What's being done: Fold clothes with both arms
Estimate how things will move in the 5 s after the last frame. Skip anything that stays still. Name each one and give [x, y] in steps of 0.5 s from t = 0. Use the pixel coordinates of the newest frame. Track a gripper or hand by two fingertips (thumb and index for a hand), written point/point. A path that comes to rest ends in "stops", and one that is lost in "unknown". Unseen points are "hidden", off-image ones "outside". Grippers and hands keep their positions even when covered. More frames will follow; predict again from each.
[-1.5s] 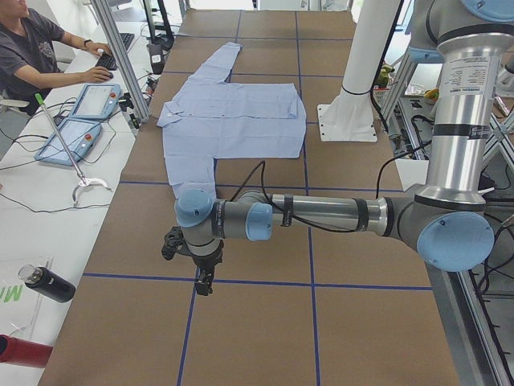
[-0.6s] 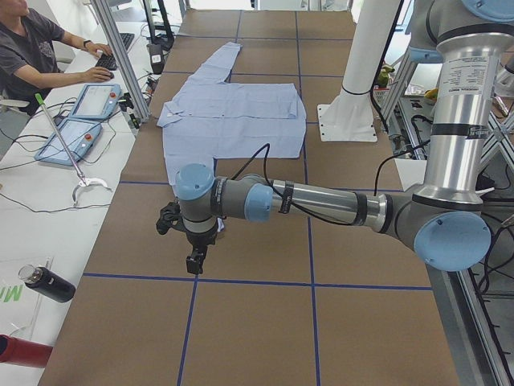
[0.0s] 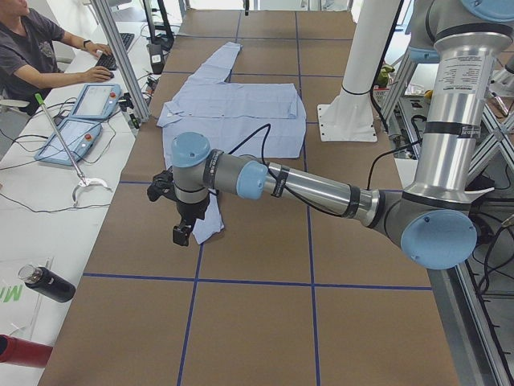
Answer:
human hand on the right: [99, 55]/[109, 55] [100, 51]/[110, 50] [101, 47]/[110, 46] stops
robot's left gripper: [185, 243]/[201, 220] [183, 236]/[199, 213] [183, 237]/[199, 214] [182, 235]/[197, 212] [181, 234]/[197, 211] [181, 233]/[197, 210] stops
robot's right gripper: [247, 16]/[245, 10] [236, 32]/[235, 25] [232, 40]/[230, 33] [231, 45]/[228, 38] [233, 45]/[229, 38] [232, 45]/[228, 38] [232, 46]/[229, 40] [233, 46]/[230, 41] [233, 47]/[231, 42] [232, 46]/[230, 44] [225, 42]/[225, 42]

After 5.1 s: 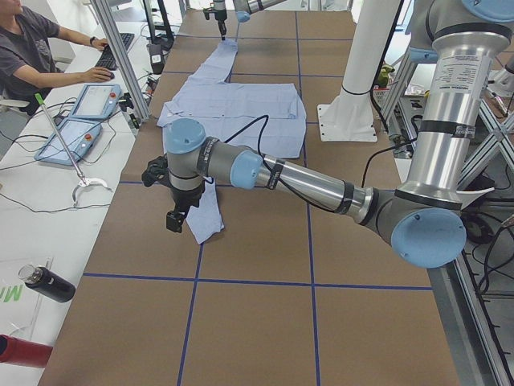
human hand on the left: [104, 71]/[113, 73] [104, 71]/[112, 73] [103, 71]/[111, 72] [100, 70]/[107, 71] stops
human hand on the right: [101, 49]/[109, 46] [60, 25]/[60, 20] [34, 10]/[29, 3] [36, 10]/[31, 3] [37, 10]/[33, 2] stops
robot's right gripper: [224, 41]/[224, 41] [223, 37]/[223, 37] [218, 35]/[218, 35] [202, 41]/[202, 41] [191, 60]/[191, 60] [182, 68]/[182, 68] [185, 83]/[185, 83] [189, 96]/[189, 96] [191, 105]/[191, 104] [193, 108]/[193, 108] [194, 115]/[194, 115]

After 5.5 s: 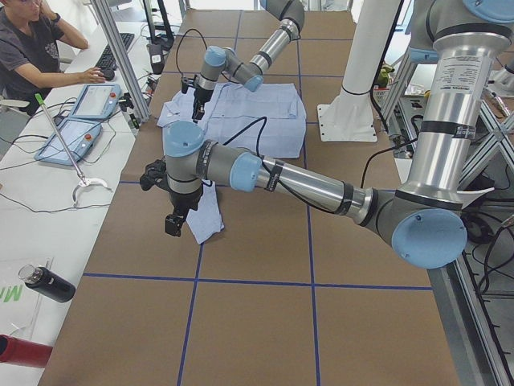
light blue shirt: [225, 133] [225, 133] [225, 133] [225, 133] [225, 133] [225, 133] [225, 133] [225, 131] [226, 129] [227, 127] [229, 124]
robot's left gripper: [177, 233]/[193, 210] [175, 232]/[189, 207] [174, 236]/[183, 211] [193, 230]/[192, 207] [204, 233]/[198, 212] [208, 240]/[203, 222] [210, 240]/[206, 225] [207, 226]/[207, 226] [208, 208]/[207, 208] [202, 160]/[202, 160] [196, 122]/[196, 122]
robot's right gripper: [195, 124]/[194, 120] [197, 124]/[197, 114] [211, 105]/[212, 95] [227, 78]/[228, 68] [234, 59]/[233, 49] [236, 57]/[234, 48] [236, 57]/[234, 48] [235, 54]/[233, 46] [237, 54]/[236, 46] [244, 53]/[243, 44] [255, 49]/[254, 40]

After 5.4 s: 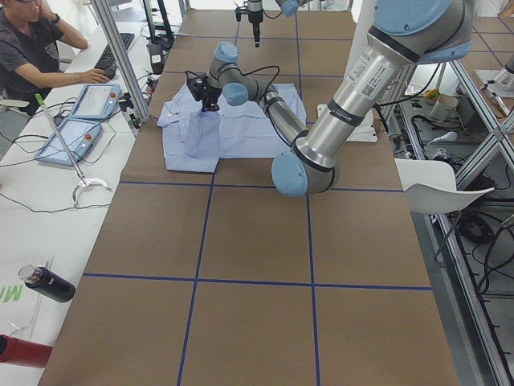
robot's left gripper: [204, 111]/[204, 111] [212, 105]/[212, 105] [212, 94]/[212, 94] [210, 92]/[210, 92] [209, 83]/[209, 83] [208, 86]/[208, 86] [208, 84]/[208, 83] [208, 82]/[208, 82] [213, 86]/[213, 86] [220, 85]/[220, 85] [228, 78]/[231, 67]

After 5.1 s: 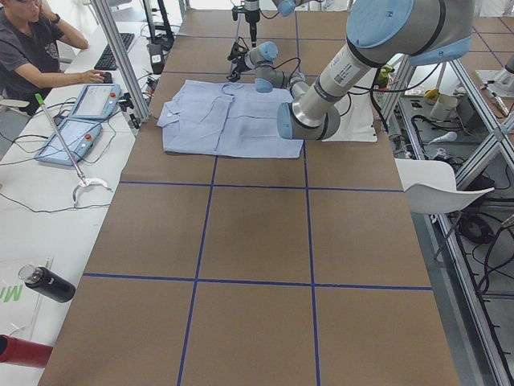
robot's left gripper: [228, 77]/[232, 65] [222, 80]/[227, 65] [222, 110]/[226, 95] [227, 132]/[231, 115] [240, 132]/[243, 115] [242, 128]/[245, 111] stops
robot's right gripper: [254, 48]/[254, 39] [253, 47]/[252, 39] [255, 53]/[254, 46] [265, 67]/[265, 61] [280, 82]/[279, 74] [286, 83]/[286, 74] [289, 85]/[288, 77] [292, 87]/[291, 80] stops

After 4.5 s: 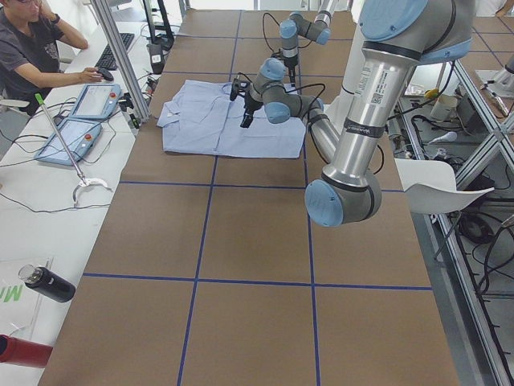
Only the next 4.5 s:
robot's left gripper: [242, 126]/[245, 109] [242, 126]/[245, 109] [242, 126]/[245, 109] [242, 126]/[245, 109] [244, 129]/[247, 112] [272, 149]/[272, 132] [299, 160]/[297, 145] [302, 157]/[299, 146] [301, 160]/[298, 149] [299, 163]/[297, 154]

